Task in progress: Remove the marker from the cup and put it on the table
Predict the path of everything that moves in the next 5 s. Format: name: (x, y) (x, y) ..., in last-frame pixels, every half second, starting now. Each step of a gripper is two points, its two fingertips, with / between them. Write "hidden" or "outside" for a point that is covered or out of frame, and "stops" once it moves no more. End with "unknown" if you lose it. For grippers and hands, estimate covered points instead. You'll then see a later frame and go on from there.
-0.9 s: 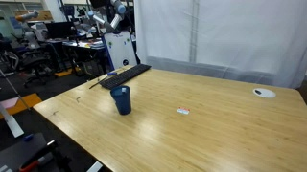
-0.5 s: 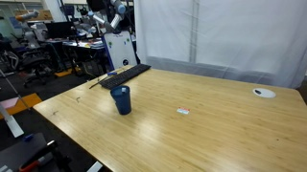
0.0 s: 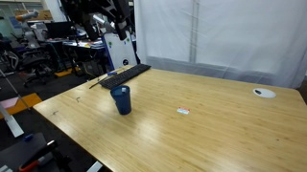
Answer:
gripper: (123, 38)/(96, 40) (129, 55)/(106, 55) (121, 73)/(101, 71) (121, 73)/(101, 71) (119, 78)/(99, 78) (126, 79)/(107, 79) (121, 76)/(110, 76) (121, 83)/(116, 83) (126, 91)/(118, 90) (127, 94)/(121, 93) (126, 93)/(122, 92)

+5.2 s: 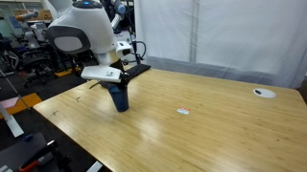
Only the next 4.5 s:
dark blue cup: (119, 97) (120, 98) (137, 105) stops
black and grey marker: (123, 98) (123, 88) (141, 68) (122, 75) (104, 82) (103, 92) (107, 96) (111, 102) (111, 105) (109, 104)
gripper: (124, 89)/(121, 89) (123, 82)/(119, 82) (142, 60)/(138, 61) (120, 42)/(115, 42) (106, 72)/(102, 71) (109, 86)/(105, 85) (112, 90)/(109, 89) (116, 96)/(113, 95) (117, 96)/(113, 94) (120, 89)/(109, 85)

